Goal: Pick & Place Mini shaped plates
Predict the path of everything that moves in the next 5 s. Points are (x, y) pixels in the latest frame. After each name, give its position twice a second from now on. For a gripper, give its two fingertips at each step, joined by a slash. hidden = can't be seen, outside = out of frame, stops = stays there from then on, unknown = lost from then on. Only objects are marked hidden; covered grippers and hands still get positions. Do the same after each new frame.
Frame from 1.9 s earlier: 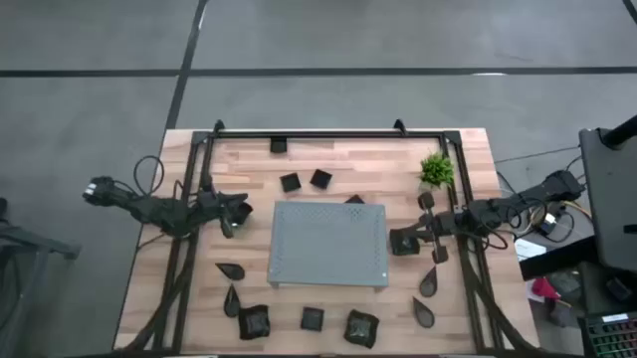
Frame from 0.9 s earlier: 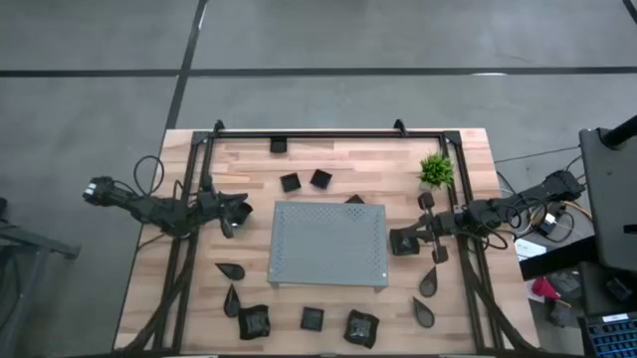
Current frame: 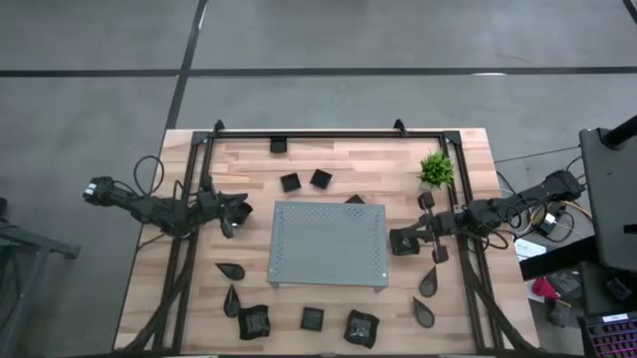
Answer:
robot's right gripper: (402, 232)/(401, 232) (403, 233)/(403, 233) (411, 252)/(411, 252) (424, 239)/(424, 239) (419, 242)/(421, 242) (419, 238)/(423, 237) (417, 238)/(421, 237) (415, 239)/(419, 238) (416, 238)/(416, 238) (417, 241)/(417, 241) (427, 240)/(427, 240)

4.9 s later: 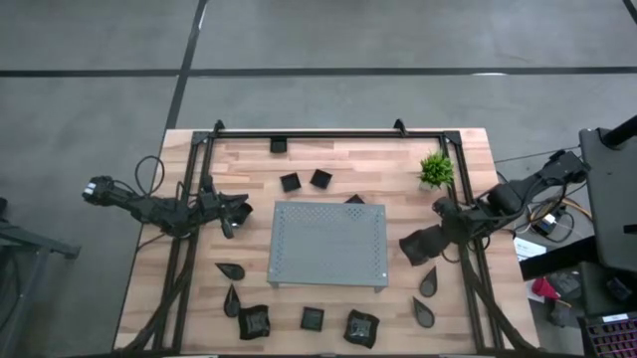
black wavy square mini plate: (416, 249) (402, 240) (386, 234) (370, 230) (369, 232) (366, 232) (363, 232) stops
robot's right gripper: (428, 242)/(428, 242) (415, 229)/(415, 229) (391, 228)/(391, 228) (382, 227)/(382, 227) (381, 229)/(381, 229) (379, 226)/(379, 226) (375, 227)/(376, 227) (374, 226)/(378, 225) (377, 246)/(379, 244) (379, 295)/(379, 293) (389, 337)/(391, 336)

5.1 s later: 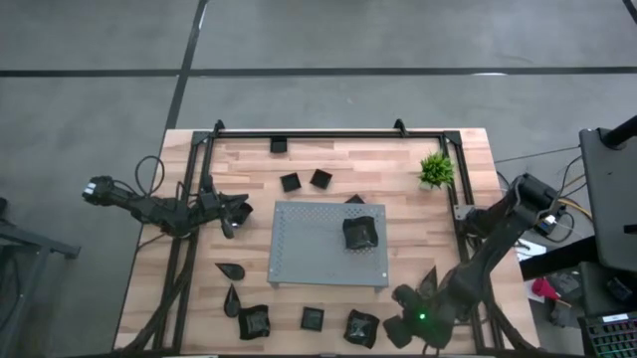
black wavy square mini plate: (361, 328) (361, 328) (361, 328) (361, 328) (362, 331) (364, 335) (365, 338) (367, 303) (369, 259) (368, 235) (367, 224)
robot's right gripper: (389, 338)/(391, 337) (382, 334)/(385, 334) (376, 335)/(383, 333) (374, 332)/(381, 330) (373, 329)/(378, 327) (375, 328)/(376, 327) (376, 331)/(376, 331) (368, 308)/(368, 308) (380, 251)/(380, 251) (378, 221)/(378, 221) (379, 217)/(379, 217)

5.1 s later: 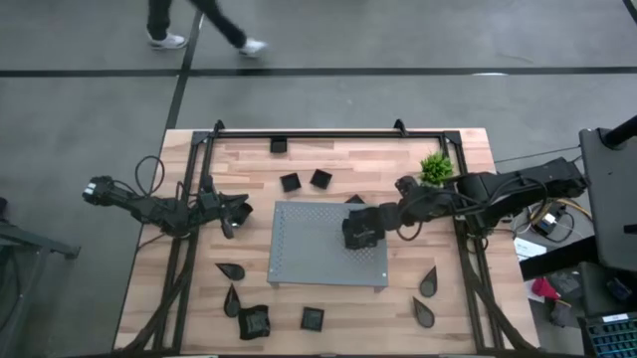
robot's right gripper: (378, 219)/(378, 219) (373, 222)/(373, 222) (373, 222)/(373, 222) (373, 222)/(373, 222) (373, 221)/(373, 221) (370, 220)/(374, 219) (369, 222)/(373, 220) (367, 221)/(369, 219) (365, 224)/(365, 224) (370, 254)/(370, 254) (378, 281)/(378, 281)

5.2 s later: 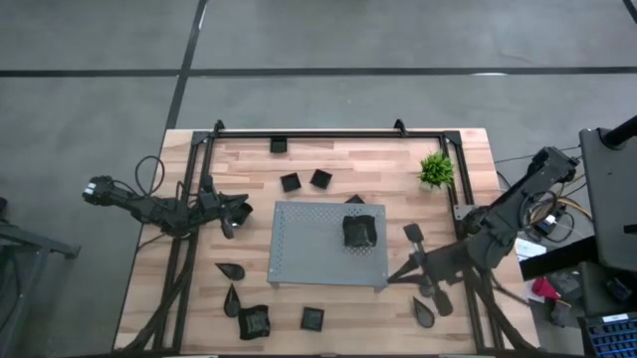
black wavy square mini plate: (236, 212) (236, 212) (236, 212) (236, 212) (236, 212) (236, 212) (236, 212) (236, 212) (238, 202) (242, 185) (250, 170)
robot's left gripper: (248, 197)/(248, 197) (248, 197)/(248, 197) (246, 191)/(247, 192) (239, 185)/(245, 190) (232, 186)/(241, 190) (224, 192)/(233, 198) (220, 194)/(229, 200) (224, 195)/(232, 201) (222, 202)/(225, 204) (231, 186)/(231, 186) (236, 149)/(236, 149)
robot's right gripper: (387, 280)/(387, 280) (408, 219)/(408, 219) (423, 217)/(423, 216) (427, 222)/(427, 222) (416, 233)/(416, 233) stops

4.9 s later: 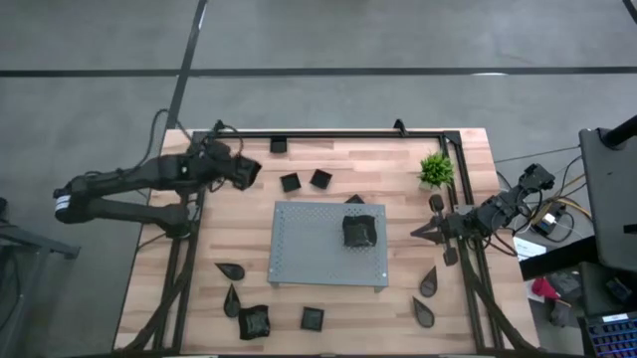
black wavy square mini plate: (245, 172) (271, 164) (298, 155) (323, 155) (344, 159) (356, 160) (357, 160) stops
robot's left gripper: (234, 157)/(234, 157) (262, 140)/(262, 140) (288, 143)/(288, 143) (311, 147)/(311, 147) (331, 148)/(331, 149) (342, 151)/(342, 151) (343, 153)/(343, 153) (343, 156)/(343, 156) (343, 157)/(343, 157) (343, 160)/(343, 160) (343, 163)/(345, 164)
robot's right gripper: (411, 234)/(411, 234) (420, 224)/(420, 224) (412, 203)/(413, 199) (401, 196)/(404, 189) (385, 180)/(388, 175) (373, 182)/(378, 175) (366, 183)/(371, 174) (363, 178)/(368, 171) (367, 174)/(370, 170) stops

